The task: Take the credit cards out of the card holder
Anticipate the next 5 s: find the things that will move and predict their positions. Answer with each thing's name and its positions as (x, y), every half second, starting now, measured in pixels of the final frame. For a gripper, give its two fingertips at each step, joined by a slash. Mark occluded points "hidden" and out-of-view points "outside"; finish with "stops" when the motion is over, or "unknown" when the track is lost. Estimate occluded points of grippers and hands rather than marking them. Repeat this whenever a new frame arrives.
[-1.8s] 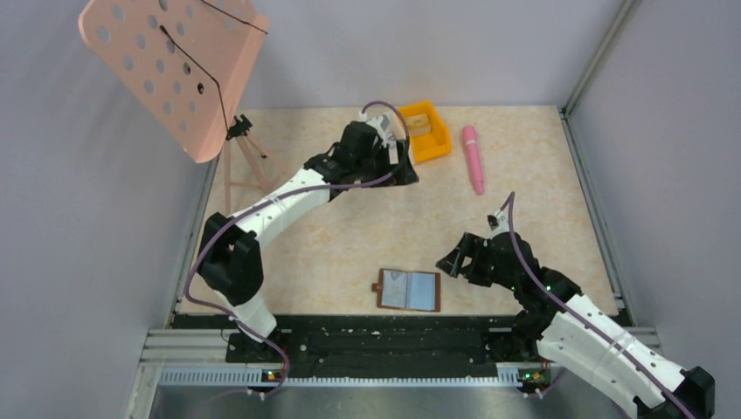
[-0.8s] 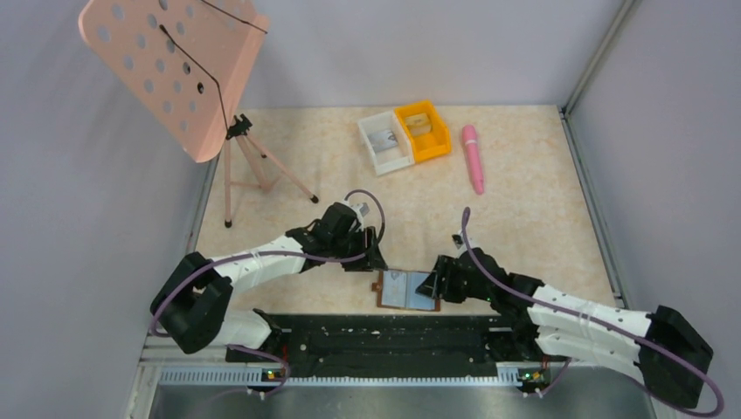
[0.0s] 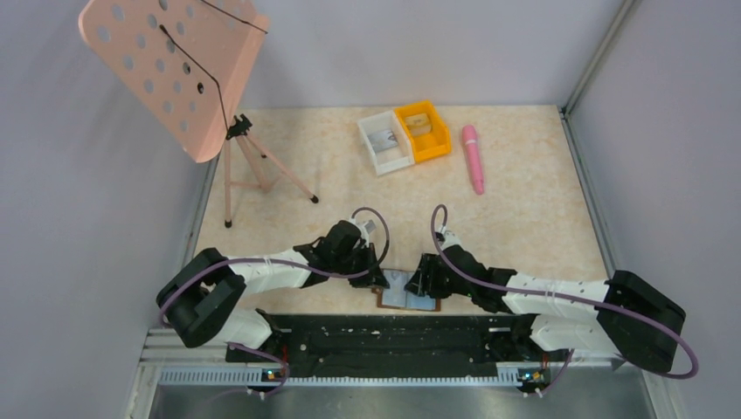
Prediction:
left gripper: (389, 286)/(383, 287) (385, 284)/(380, 286) (380, 285)/(376, 287) (374, 283)/(369, 285) (365, 280)/(360, 281) (363, 279)/(359, 281) (374, 276)/(370, 279) (384, 275)/(381, 278) (390, 269)/(386, 270) (394, 262)/(390, 264) (397, 265)/(393, 266)
right gripper: (405, 287)/(419, 295) (409, 280)/(423, 289) (399, 281)/(412, 290) (386, 281)/(392, 291) (368, 273)/(378, 286) (369, 273)/(379, 286) (384, 283)/(391, 295) (388, 288)/(401, 299) (394, 285)/(410, 296) stops

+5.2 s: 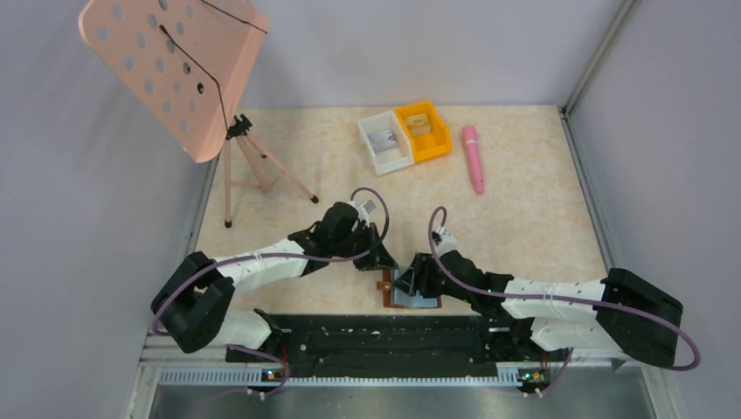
silver credit card: (402, 286) (401, 287) (401, 287) (402, 288) (406, 289) (415, 290) stops
left gripper: (398, 266)/(394, 267) (394, 269)/(390, 270) (392, 272)/(388, 274) (395, 276)/(390, 279) (402, 278)/(396, 282) (408, 283)/(403, 285) (407, 284)/(402, 285) (405, 285)/(400, 287) (406, 287)/(402, 289) stops
right gripper: (395, 284)/(411, 294) (394, 284)/(410, 295) (393, 284)/(409, 295) (392, 284)/(408, 293) (398, 284)/(413, 293) (410, 282)/(423, 292) (417, 281)/(429, 292) (420, 284)/(432, 294) stops

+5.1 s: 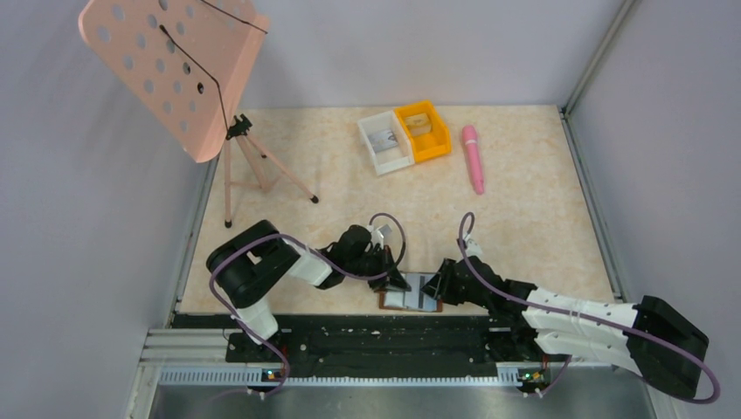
silver credit card: (416, 292) (408, 287) (406, 262) (393, 245) (397, 246) (401, 248) (401, 239) (407, 229) (402, 248) (391, 270) (390, 267)
left gripper: (411, 288)/(406, 291) (403, 284)/(400, 286) (404, 261)/(401, 263) (389, 243)/(387, 246) (393, 244)/(390, 247) (397, 245)/(394, 249) (390, 234)/(383, 243) (384, 224)/(374, 234) (390, 239)/(383, 245) (399, 257)/(393, 262) (401, 256)/(397, 260)
right gripper: (421, 289)/(435, 299) (423, 287)/(438, 297) (410, 255)/(426, 272) (426, 218)/(411, 242) (419, 230)/(410, 248) (412, 243)/(409, 255) (412, 238)/(409, 246) (417, 229)/(415, 234) (412, 244)/(412, 248) (403, 262)/(405, 267) (405, 257)/(404, 264)

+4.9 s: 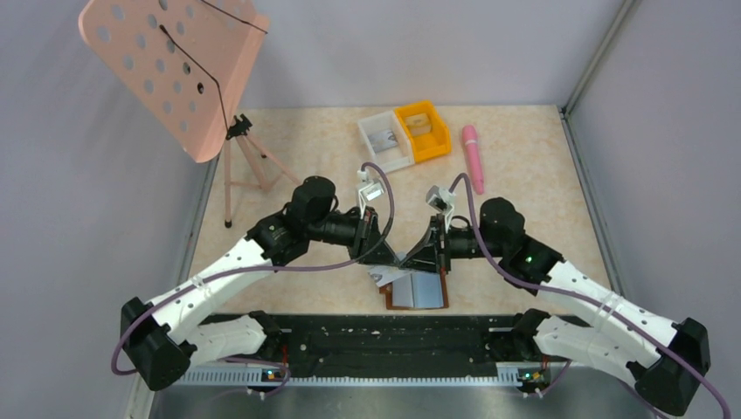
silver credit card: (388, 272) (397, 254) (406, 233) (407, 225) (407, 239) (403, 271) (399, 283) (397, 286) (395, 286) (401, 253) (401, 193)
left gripper: (401, 262)/(396, 265) (403, 241)/(399, 244) (408, 221)/(405, 224) (406, 212)/(404, 216) (403, 222)/(400, 227) (389, 243)/(384, 247) (388, 260)/(384, 264) (392, 267)/(387, 270) (392, 269)/(388, 271) (393, 238)/(390, 241) (392, 184)/(390, 188)
right gripper: (402, 263)/(403, 267) (413, 242)/(406, 256) (415, 234)/(407, 243) (411, 240)/(405, 246) (410, 252)/(406, 257) (411, 283)/(408, 288) (411, 296)/(408, 301) (410, 298)/(407, 303) (409, 299)/(406, 303) (412, 274)/(419, 290) (421, 259)/(447, 277)

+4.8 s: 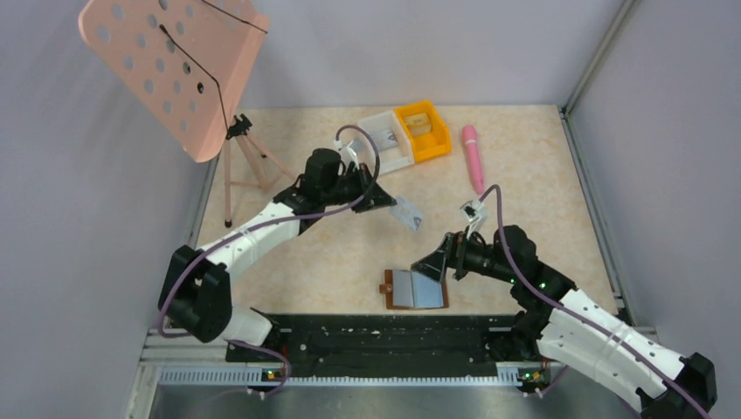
silver credit card: (406, 213) (394, 161) (387, 141) (387, 139) hidden hidden hidden hidden hidden (383, 140) hidden
left gripper: (396, 201)/(394, 205) (386, 158)/(383, 161) (383, 140)/(381, 143) (383, 136)/(381, 139) (386, 139)/(382, 142) (388, 138)/(383, 142) (388, 138)/(383, 142) (389, 136)/(383, 141) (391, 130)/(384, 137) (395, 124)/(389, 132) (413, 148)/(405, 155)
right gripper: (412, 266)/(440, 280) (435, 249)/(457, 272) (438, 250)/(460, 273) (442, 246)/(463, 270) (442, 245)/(462, 268) (440, 242)/(459, 266) (440, 241)/(460, 264) (442, 240)/(462, 264) (442, 241)/(463, 265) (443, 242)/(463, 266) (454, 246)/(470, 268)

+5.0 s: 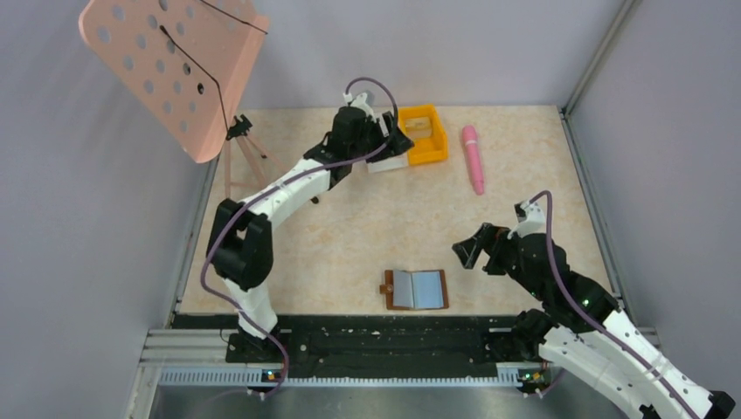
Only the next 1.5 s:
left gripper: (413, 144)/(405, 150) (408, 219)/(398, 224) (403, 228)/(393, 234) (399, 234)/(389, 240)
right gripper: (453, 247)/(469, 269) (469, 239)/(484, 264) (469, 241)/(485, 267) (469, 243)/(486, 270)

